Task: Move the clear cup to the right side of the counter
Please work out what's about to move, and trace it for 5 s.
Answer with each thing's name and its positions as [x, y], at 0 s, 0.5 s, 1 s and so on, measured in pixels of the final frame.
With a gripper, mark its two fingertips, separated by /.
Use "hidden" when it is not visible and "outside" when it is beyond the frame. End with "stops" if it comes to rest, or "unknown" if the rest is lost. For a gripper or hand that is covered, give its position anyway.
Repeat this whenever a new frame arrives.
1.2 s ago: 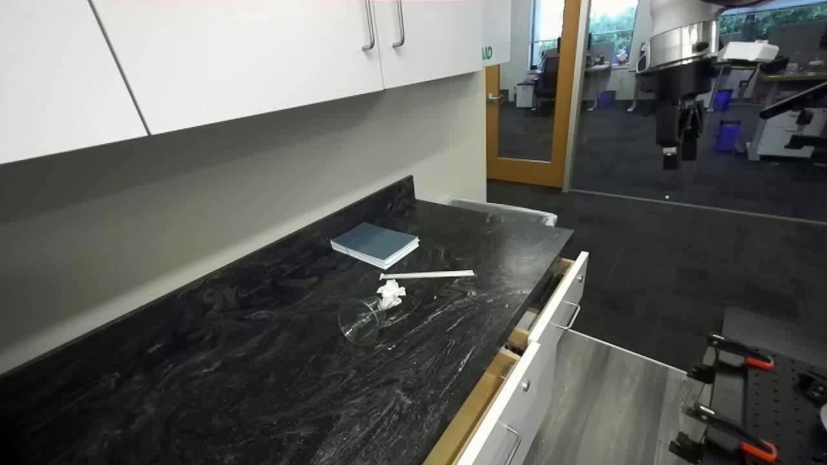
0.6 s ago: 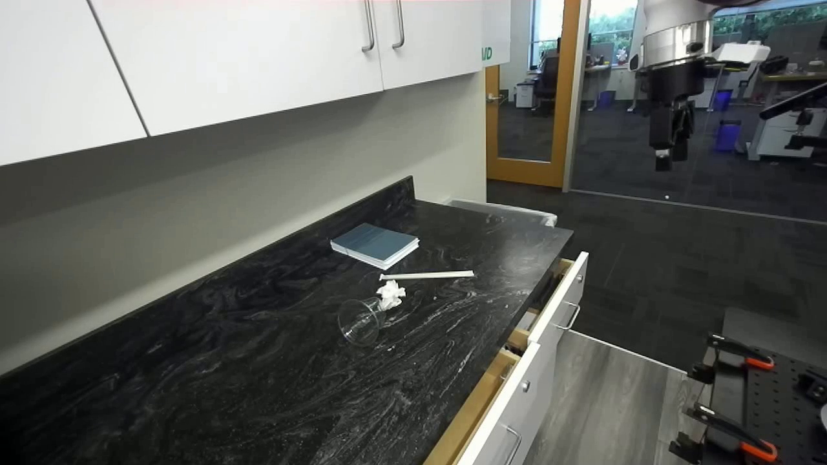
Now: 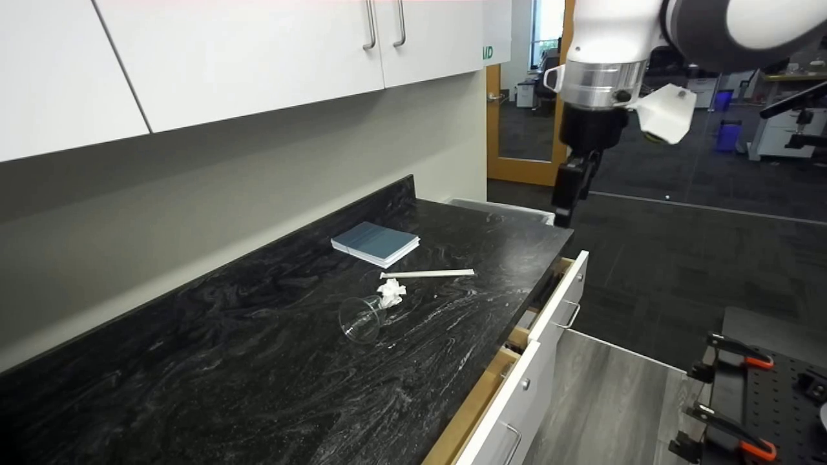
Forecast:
clear plastic cup: [362, 320] [362, 320] [362, 320] [362, 320] [362, 320] [362, 320] [362, 320] [365, 321] [356, 319] [353, 286] [363, 244]
gripper: [575, 199]/[559, 225] [500, 241]/[482, 277] [489, 240]/[471, 277] [423, 259]/[403, 300] [384, 274]/[361, 312] [375, 282]/[353, 318] [376, 282]/[360, 308] [366, 288]/[363, 292] [361, 289]/[360, 291] [330, 264]/[328, 265] [369, 217]/[367, 217]

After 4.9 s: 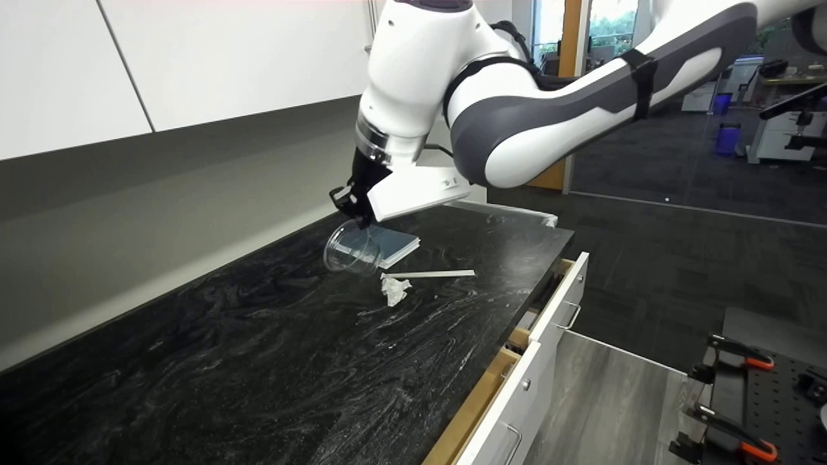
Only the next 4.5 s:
clear plastic cup: [353, 249] [431, 211] [455, 196] [463, 197] [468, 204] [472, 211] [472, 217] [472, 223] stops
gripper: [360, 223]/[358, 224] [442, 186]/[440, 186] [462, 178]/[461, 179] [489, 171]/[487, 171] [482, 196]/[480, 195] [484, 200]/[483, 199] [483, 201]/[482, 201] [486, 214]/[485, 213] [484, 217]/[483, 216] [484, 216]/[472, 207]

